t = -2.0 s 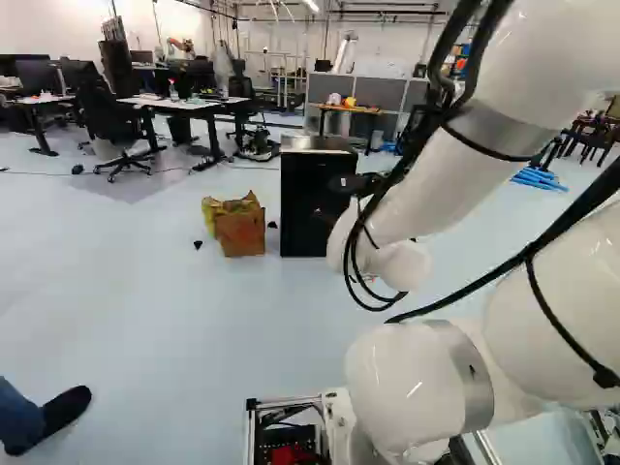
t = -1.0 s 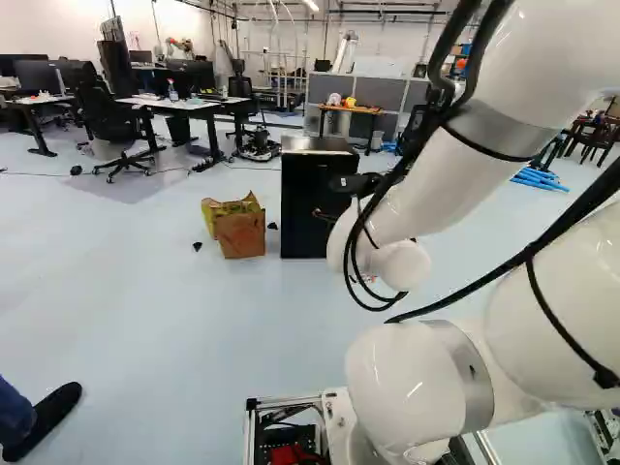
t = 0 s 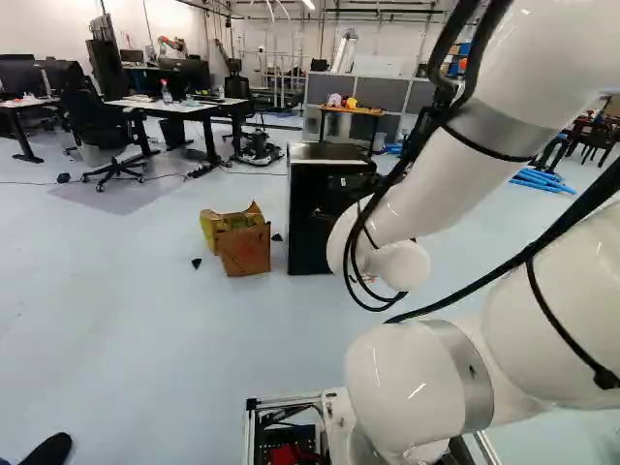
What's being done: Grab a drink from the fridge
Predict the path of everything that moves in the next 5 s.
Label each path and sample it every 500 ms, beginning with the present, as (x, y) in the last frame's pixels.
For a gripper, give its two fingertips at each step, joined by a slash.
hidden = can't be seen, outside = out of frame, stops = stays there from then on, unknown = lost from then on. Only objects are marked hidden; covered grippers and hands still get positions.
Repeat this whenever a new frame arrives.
black mini fridge door: (330, 220) (341, 230) (351, 239) (361, 249) stops
robot's right gripper: (317, 210)/(359, 210) (317, 210)/(359, 210) (317, 210)/(359, 210) (317, 210)/(359, 210) (317, 210)/(359, 210) (317, 210)/(359, 210) (317, 210)/(359, 210) (317, 209)/(359, 209) (314, 202)/(354, 203) (313, 196)/(351, 201) (314, 194)/(350, 202)

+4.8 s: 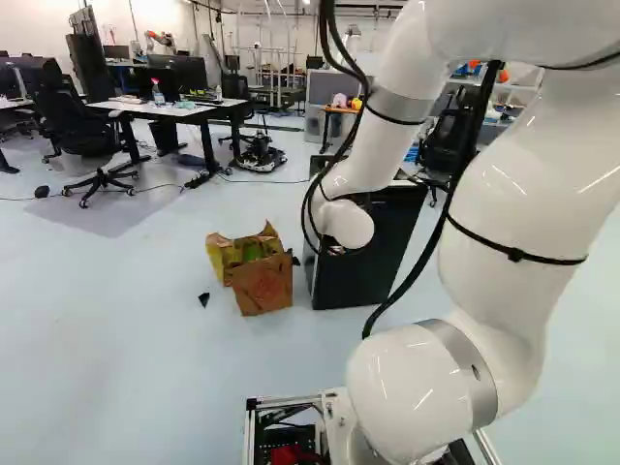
robot's right gripper: (313, 195)/(350, 202) (315, 193)/(351, 202) (318, 192)/(352, 202) (320, 192)/(353, 203) (321, 193)/(353, 205) (322, 188)/(353, 201) (323, 186)/(353, 200) (325, 188)/(354, 202) (327, 189)/(356, 203) stops

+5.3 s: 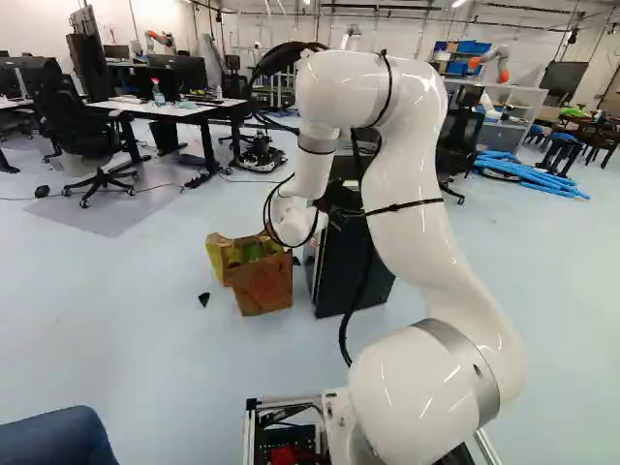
black mini fridge door: (365, 255) (367, 259) (370, 264) (374, 268) (380, 274) (389, 278) (401, 282) (412, 285) (422, 283) (432, 282) (442, 280)
robot's right gripper: (334, 192)/(363, 208) (338, 198)/(368, 214) (343, 204)/(374, 221) (349, 212)/(382, 229) (360, 218)/(396, 237) (376, 226)/(415, 247) (398, 234)/(437, 260) (420, 242)/(458, 273) (441, 245)/(475, 279) (462, 246)/(491, 282) (482, 247)/(507, 285)

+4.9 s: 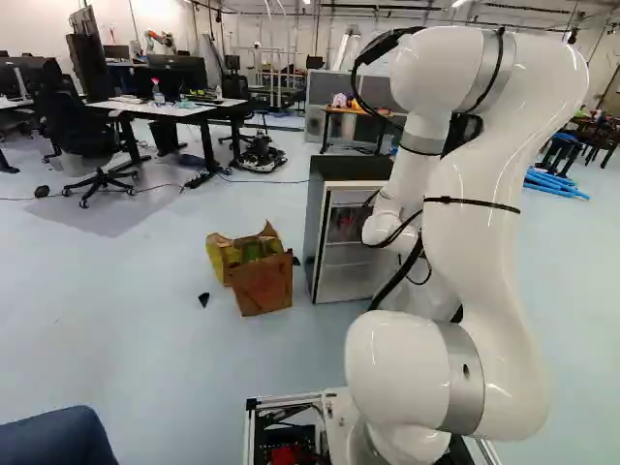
black mini fridge door: (441, 281) (447, 278) (452, 274) (456, 270) stops
robot's right gripper: (478, 247)/(505, 285) (496, 245)/(519, 283) (509, 242)/(531, 280) (517, 240)/(539, 278) (512, 237)/(540, 274) (489, 229)/(527, 261) (462, 223)/(505, 249) (438, 214)/(480, 233) (415, 207)/(456, 220) (394, 206)/(431, 214) (372, 213)/(405, 216)

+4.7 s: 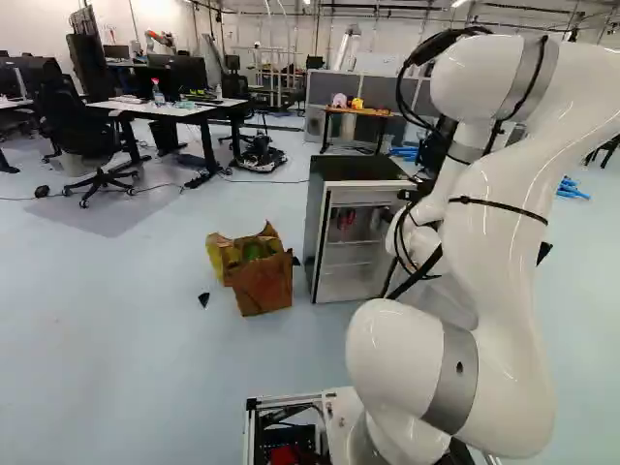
robot's right gripper: (385, 208)/(421, 214) (366, 217)/(398, 218) (356, 222)/(385, 222) (348, 223)/(375, 221) (342, 225)/(367, 222) (338, 227)/(362, 223) (336, 227)/(359, 223) (334, 226)/(357, 221) stops

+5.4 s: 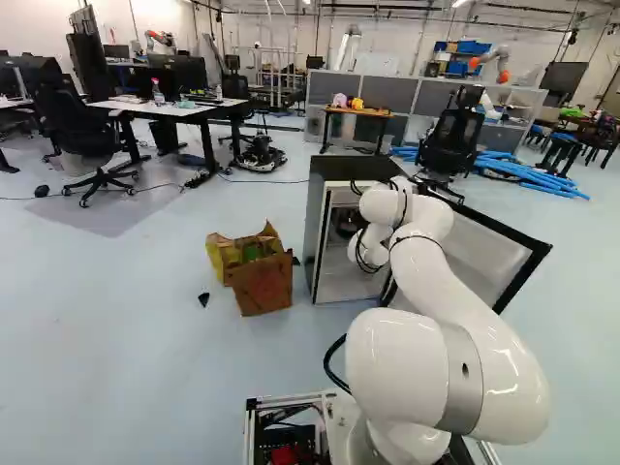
robot's right gripper: (337, 225)/(354, 222) (336, 222)/(353, 220) (335, 221)/(352, 219) (335, 220)/(352, 217) (339, 219)/(347, 217) (339, 220)/(347, 218) (341, 223)/(350, 222) (345, 223)/(354, 222) (348, 223)/(357, 222) stops

